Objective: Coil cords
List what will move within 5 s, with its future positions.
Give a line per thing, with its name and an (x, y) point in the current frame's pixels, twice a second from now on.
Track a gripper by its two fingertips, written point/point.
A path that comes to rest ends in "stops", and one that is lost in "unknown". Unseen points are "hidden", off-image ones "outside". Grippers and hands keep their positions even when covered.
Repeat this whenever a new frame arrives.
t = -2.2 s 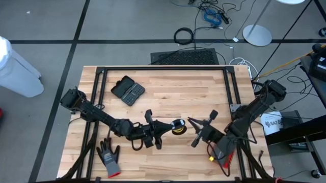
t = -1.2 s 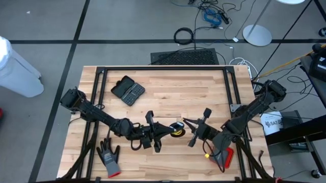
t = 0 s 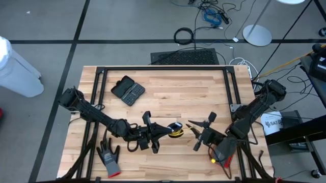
black spool of yellow wire: (175, 130) (176, 129) (176, 130) (178, 132) (178, 135) (177, 137) stops
robot's left gripper: (171, 131)/(172, 131) (172, 131)/(172, 131) (173, 131)/(173, 131) (175, 131)/(175, 131) (175, 135)/(175, 135) (175, 138)/(175, 138) (175, 140)/(175, 140) (175, 140)/(175, 140) (175, 138)/(175, 140) (174, 131)/(174, 137) (169, 131)/(167, 137)
robot's right gripper: (187, 123)/(188, 121) (197, 137)/(199, 129) (204, 142)/(206, 133) (196, 136)/(199, 127) (191, 137)/(193, 129) (185, 143)/(185, 134) (182, 141)/(182, 137) (181, 140)/(181, 139) (181, 137)/(181, 137) stops

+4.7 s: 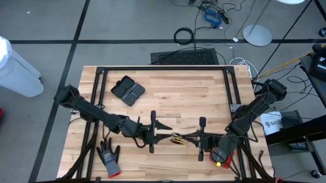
black spool of yellow wire: (177, 139) (177, 139) (177, 139) (177, 139) (177, 139) (177, 139) (178, 136) (178, 134) (178, 130) (178, 121) (176, 114)
robot's left gripper: (172, 129)/(172, 135) (169, 131)/(168, 137) (172, 129)/(171, 135) (172, 130)/(171, 136) (175, 129)/(173, 136) (175, 130)/(174, 135) (174, 132)/(174, 133) (175, 129)/(175, 129) (175, 127)/(175, 127) (173, 120)/(173, 120) (171, 110)/(171, 110)
robot's right gripper: (182, 137)/(182, 137) (182, 137)/(182, 137) (182, 137)/(182, 137) (182, 137)/(182, 137) (182, 137)/(182, 137) (182, 137)/(182, 137) (182, 137)/(182, 137) (182, 134)/(183, 132) (187, 132)/(190, 125) (187, 134)/(190, 126) (186, 128)/(189, 120)

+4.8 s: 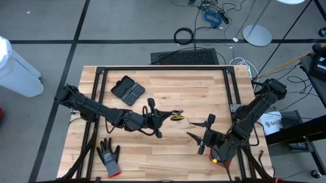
black spool of yellow wire: (177, 115) (175, 111) (173, 107) (170, 102) (171, 103) (171, 104) (171, 104) (171, 104) (172, 105) (172, 105) (173, 107)
robot's left gripper: (172, 113)/(172, 113) (168, 105)/(168, 105) (166, 103)/(166, 103) (165, 100)/(165, 100) (165, 100)/(165, 100) (166, 102)/(166, 102) (166, 102)/(166, 102) (166, 102)/(166, 102) (166, 102)/(166, 102) (166, 102)/(166, 102) (168, 105)/(168, 105)
robot's right gripper: (187, 132)/(190, 123) (187, 123)/(191, 115) (187, 122)/(191, 115) (186, 122)/(190, 115) (185, 117)/(189, 112) (185, 114)/(189, 110) (186, 113)/(188, 111) (186, 113)/(187, 112) (185, 114)/(187, 112) (186, 113)/(186, 113) (187, 108)/(187, 108)

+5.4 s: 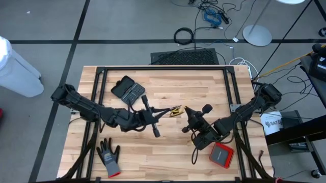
black spool of yellow wire: (175, 111) (179, 111) (182, 108) (182, 106) (181, 107) (182, 112) (179, 119) (180, 122) (182, 123) (181, 121) (180, 117)
robot's left gripper: (170, 109)/(170, 109) (174, 108)/(174, 108) (176, 105)/(176, 105) (177, 104)/(177, 104) (176, 105)/(176, 105) (177, 111)/(177, 111) (174, 118)/(174, 118) (175, 122)/(175, 122) (177, 123)/(177, 123) (177, 121)/(177, 121) (176, 115)/(176, 115)
robot's right gripper: (185, 107)/(185, 107) (179, 110)/(179, 110) (175, 115)/(175, 115) (176, 119)/(176, 119) (182, 120)/(182, 120) (189, 118)/(189, 118) (192, 114)/(192, 114) (192, 113)/(192, 113) (189, 113)/(189, 113) (189, 114)/(189, 114) (189, 118)/(191, 114)

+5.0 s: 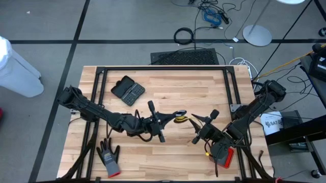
black spool of yellow wire: (180, 117) (180, 113) (177, 108) (175, 106) (173, 105) (172, 104) (174, 107) (181, 112) (186, 112) (187, 109) (187, 106)
robot's left gripper: (176, 115)/(176, 115) (175, 113)/(175, 113) (173, 108)/(173, 108) (170, 105)/(170, 105) (167, 103)/(167, 103) (167, 103)/(167, 103) (169, 107)/(169, 107) (175, 112)/(175, 112) (179, 110)/(179, 110) (183, 108)/(183, 108) (182, 105)/(182, 105)
robot's right gripper: (189, 118)/(191, 114) (194, 120)/(197, 115) (195, 123)/(199, 118) (196, 120)/(199, 115) (192, 118)/(194, 114) (192, 116)/(193, 115) (191, 111)/(191, 111) (189, 109)/(189, 109) (181, 113)/(181, 113) (178, 115)/(178, 115) (177, 117)/(177, 117)

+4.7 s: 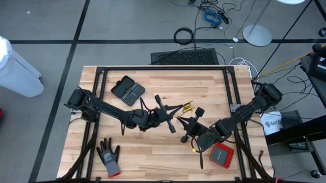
black spool of yellow wire: (187, 107) (186, 106) (187, 110) (188, 113) (188, 117) (185, 121) (184, 121) (184, 118) (184, 115) (184, 115) (185, 117)
robot's left gripper: (182, 106)/(182, 106) (182, 105)/(182, 105) (183, 105)/(183, 105) (185, 110)/(185, 110) (183, 115)/(183, 115) (180, 119)/(180, 119) (180, 119)/(180, 119) (179, 116)/(179, 116) (179, 115)/(179, 115) (179, 112)/(179, 112) (180, 115)/(180, 115)
robot's right gripper: (178, 116)/(178, 116) (177, 117)/(177, 117) (178, 119)/(178, 119) (190, 122)/(190, 122) (193, 122)/(193, 122) (201, 120)/(201, 120) (200, 121)/(200, 121) (194, 133)/(194, 133) (184, 138)/(184, 135) (173, 138)/(175, 133) (175, 130)/(177, 126)

